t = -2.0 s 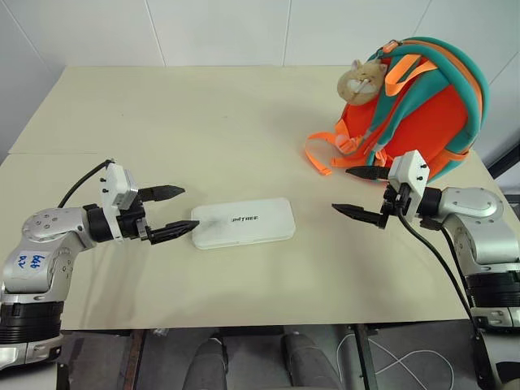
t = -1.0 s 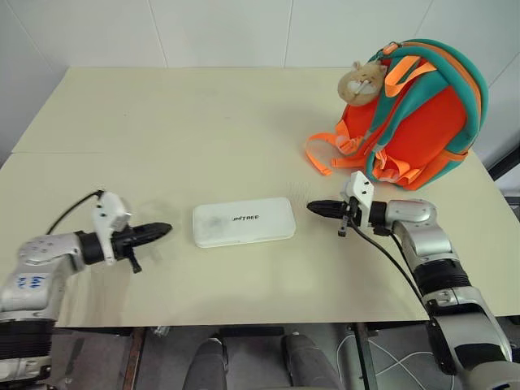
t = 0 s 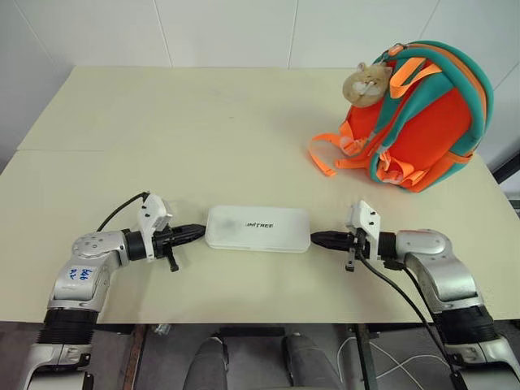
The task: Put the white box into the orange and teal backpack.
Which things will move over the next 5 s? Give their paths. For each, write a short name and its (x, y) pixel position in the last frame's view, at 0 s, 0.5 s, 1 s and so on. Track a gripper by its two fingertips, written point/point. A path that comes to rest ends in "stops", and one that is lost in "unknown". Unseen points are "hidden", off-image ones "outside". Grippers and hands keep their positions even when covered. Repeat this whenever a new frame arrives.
white box: (258, 228) (270, 232) (270, 232) (268, 230) (269, 231) (270, 231) (274, 233) (253, 205) (224, 194) (209, 196) (190, 202)
orange and teal backpack: (422, 116) (422, 116) (422, 116) (422, 116) (422, 116) (422, 116) (422, 116) (422, 116) (409, 118) (386, 120) (327, 138)
tan plush hamster keychain: (368, 86) (368, 86) (368, 86) (368, 86) (368, 86) (368, 86) (368, 86) (368, 86) (351, 89) (324, 95) (268, 133)
left gripper: (206, 228)/(206, 232) (214, 230)/(218, 241) (198, 219)/(207, 232) (218, 238)/(227, 233) (228, 237)/(238, 233) (238, 235)/(250, 232) (246, 239)/(253, 238) (232, 217)/(237, 214) (205, 209)/(210, 206) (192, 213)/(196, 210) (175, 219)/(179, 217)
right gripper: (310, 236)/(310, 239) (323, 228)/(322, 237) (339, 231)/(335, 262) (323, 218)/(315, 246) (319, 218)/(310, 248) (315, 218)/(305, 249) (319, 219)/(307, 250) (375, 178)/(353, 200) (385, 152)/(363, 155) (344, 138)/(326, 135) (305, 159)/(292, 154)

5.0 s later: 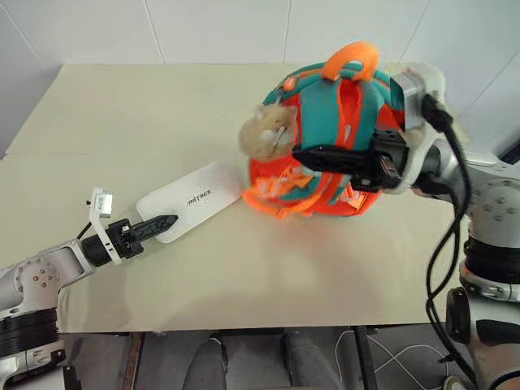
white box: (190, 202) (173, 161) (192, 154) (206, 169) (280, 158) (307, 156) hidden hidden hidden hidden hidden
orange and teal backpack: (327, 138) (331, 163) (334, 171) (336, 170) (333, 166) (335, 167) (332, 167) (331, 167) (331, 167) (329, 167) (324, 168)
tan plush hamster keychain: (268, 133) (286, 169) (291, 194) (299, 196) (289, 191) (291, 191) (288, 188) (288, 186) (289, 184) (266, 173) (220, 160)
left gripper: (175, 219)/(179, 217) (157, 193)/(161, 189) (164, 188)/(169, 188) (174, 185)/(180, 197) (248, 154)/(249, 173) (281, 160)/(281, 181) (256, 144)/(257, 179) (256, 148)/(258, 191) (280, 164)/(283, 212) (267, 161)/(271, 200) (222, 153)/(224, 177)
right gripper: (305, 159)/(292, 154) (325, 206)/(314, 212) (331, 212)/(322, 220) (333, 210)/(323, 218) (326, 206)/(315, 213) (325, 206)/(314, 214) (323, 205)/(312, 213) (322, 205)/(310, 212) stops

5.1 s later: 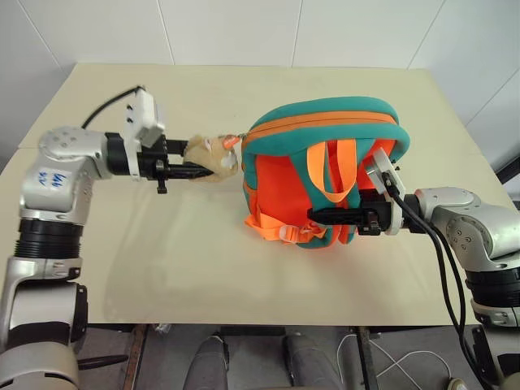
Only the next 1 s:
tan plush hamster keychain: (211, 158) (230, 193) (228, 214)
left gripper: (213, 151)/(214, 172) (229, 186)/(233, 207) (211, 203)/(223, 237)
right gripper: (318, 207)/(307, 214) (326, 205)/(312, 217) (348, 198)/(326, 222)

